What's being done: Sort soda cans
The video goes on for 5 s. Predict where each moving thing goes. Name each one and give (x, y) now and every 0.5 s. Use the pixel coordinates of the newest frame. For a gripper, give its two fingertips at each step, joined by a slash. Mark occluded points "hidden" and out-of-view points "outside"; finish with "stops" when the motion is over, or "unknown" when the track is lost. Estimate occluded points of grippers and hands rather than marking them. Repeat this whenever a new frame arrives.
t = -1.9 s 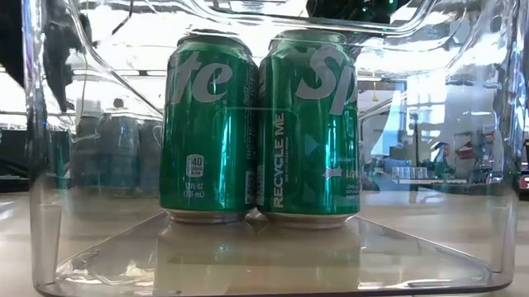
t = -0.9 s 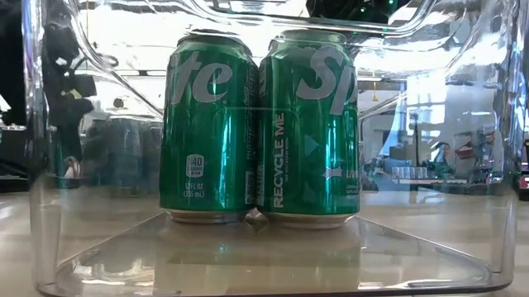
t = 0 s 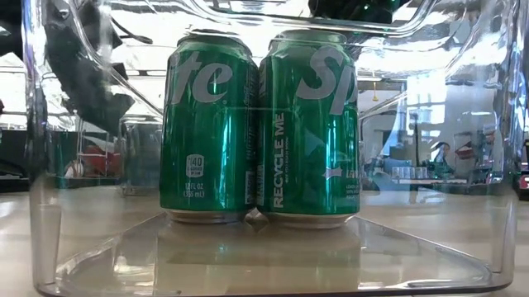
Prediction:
robot's left gripper: (124, 131)/(124, 131) (121, 136)/(121, 136) (123, 123)/(123, 123) (127, 119)/(127, 119) (127, 118)/(127, 118) (125, 120)/(125, 120) (129, 97)/(129, 97) (86, 122)/(86, 122) (80, 155)/(80, 155) (111, 155)/(111, 155) (130, 157)/(130, 157)
robot's right gripper: (294, 95)/(303, 106) (331, 97)/(346, 99) (354, 126)/(372, 125) (349, 160)/(366, 160) (353, 170)/(368, 169) (353, 166)/(368, 167) (330, 158)/(343, 161) (326, 136)/(341, 136) (327, 88)/(341, 92) stops

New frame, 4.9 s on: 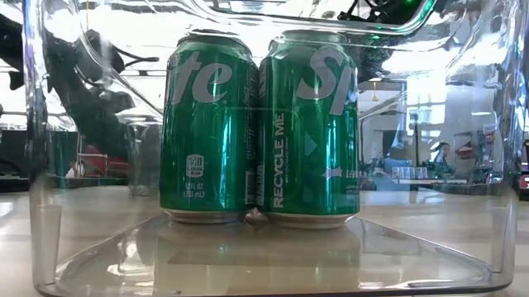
robot's left gripper: (128, 154)/(128, 154) (140, 153)/(140, 153) (154, 151)/(154, 151) (160, 152)/(160, 152) (151, 130)/(151, 130) (154, 111)/(154, 111) (161, 91)/(161, 91) (145, 120)/(145, 120) (153, 149)/(153, 149) (151, 142)/(151, 142) (151, 102)/(151, 102)
robot's right gripper: (326, 89)/(341, 92) (335, 102)/(350, 103) (354, 131)/(367, 131) (389, 156)/(400, 154) (354, 144)/(367, 151) (335, 158)/(349, 165) (349, 147)/(361, 156) (357, 92)/(366, 112) (361, 95)/(370, 115) (363, 130)/(380, 136) (335, 163)/(352, 171)

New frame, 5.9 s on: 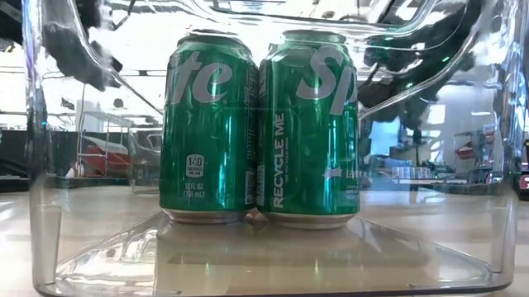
clear bin of green Sprite cans: (269, 136) (269, 136) (269, 136) (356, 138) (412, 139) (438, 139) (450, 139) (450, 139) (449, 139) (444, 140) (440, 141)
green Sprite can: (309, 130) (309, 130) (309, 130) (374, 133) (425, 134) (467, 134) (496, 134) (496, 134) (491, 135) (479, 137) (466, 138)
robot's left gripper: (121, 80)/(121, 80) (111, 100)/(111, 100) (138, 166)/(138, 166) (220, 162)/(220, 162) (262, 140)/(262, 140) (310, 146)/(310, 146) (276, 150)/(276, 150) (284, 119)/(284, 119) (302, 143)/(302, 143) (313, 152)/(313, 152) (321, 149)/(321, 149)
robot's right gripper: (356, 160)/(372, 169) (416, 131)/(422, 153) (469, 110)/(464, 144) (503, 129)/(503, 158) (509, 150)/(518, 166) (508, 148)/(518, 164) outside outside outside outside (521, 193)/(521, 193)

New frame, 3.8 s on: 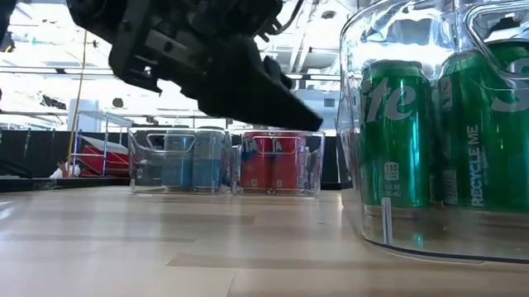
clear bin of green Sprite cans: (450, 139) (446, 140) (442, 141) stops
green Sprite can: (496, 134) (484, 136) (471, 137) (460, 139) (456, 141) (452, 142) (451, 143) (451, 143) (449, 143) (449, 145) (446, 146)
robot's left gripper: (297, 122)/(297, 122) (310, 141)/(310, 141) (320, 151)/(320, 151) (319, 151)/(319, 151) (317, 152)/(317, 152) (298, 157)/(298, 157) (282, 137)/(282, 137) (277, 143)/(277, 143) (277, 143)/(277, 143) (258, 158)/(258, 158) (203, 149)/(203, 149)
robot's right gripper: outside outside outside (494, 188)/(494, 188) (470, 159)/(470, 159) (499, 90)/(499, 90) outside (476, 98)/(476, 98) (468, 106)/(468, 106) outside outside

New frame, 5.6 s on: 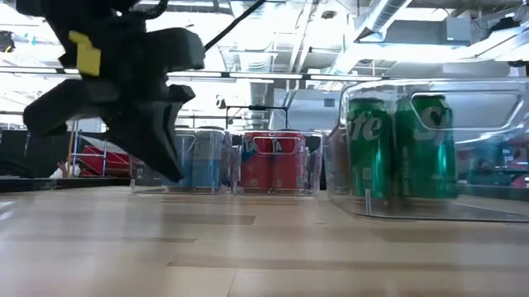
clear bin of green Sprite cans: (431, 151) (430, 152) (430, 152) (435, 152) (437, 154) (431, 155) (410, 158) (386, 160) (380, 163) (376, 164) (369, 164)
green Sprite can: (426, 150) (423, 151) (424, 151) (432, 151) (433, 152) (423, 154) (405, 157) (384, 160) (380, 163) (376, 164) (369, 164)
robot's left gripper: (176, 170)/(176, 170) (209, 159)/(209, 159) (289, 144)/(289, 144) (325, 161)/(325, 161) (316, 174)/(316, 174) (282, 128)/(282, 128) (229, 104)/(229, 104) (212, 104)/(212, 104) (211, 104)/(211, 104) (212, 103)/(212, 103) (209, 107)/(209, 107)
robot's right gripper: outside outside outside outside outside (503, 140)/(503, 140) (454, 128)/(454, 128) (415, 133)/(415, 133) (419, 149)/(419, 149) (402, 150)/(402, 150) (387, 153)/(387, 153)

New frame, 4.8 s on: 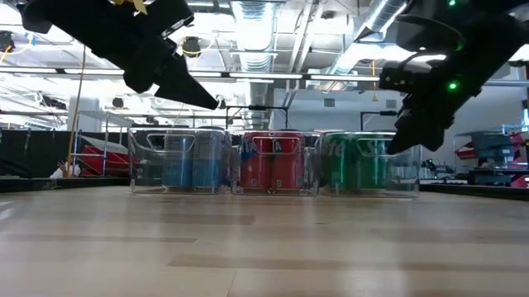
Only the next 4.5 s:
robot's left gripper: (211, 104)/(211, 104) (207, 103)/(207, 103) (192, 49)/(192, 49) (173, 53)/(173, 53) (185, 102)/(185, 102) (203, 133)/(203, 133) (201, 141)/(201, 141) (202, 140)/(202, 140) (213, 113)/(213, 113) (180, 57)/(180, 57)
robot's right gripper: (391, 152)/(391, 152) (390, 152)/(391, 152) (389, 98)/(391, 99) (346, 11)/(346, 11) (329, 46)/(329, 46) (326, 59)/(326, 59) (326, 60)/(326, 60) (327, 61)/(327, 61) (329, 40)/(329, 40) (384, 9)/(384, 9)

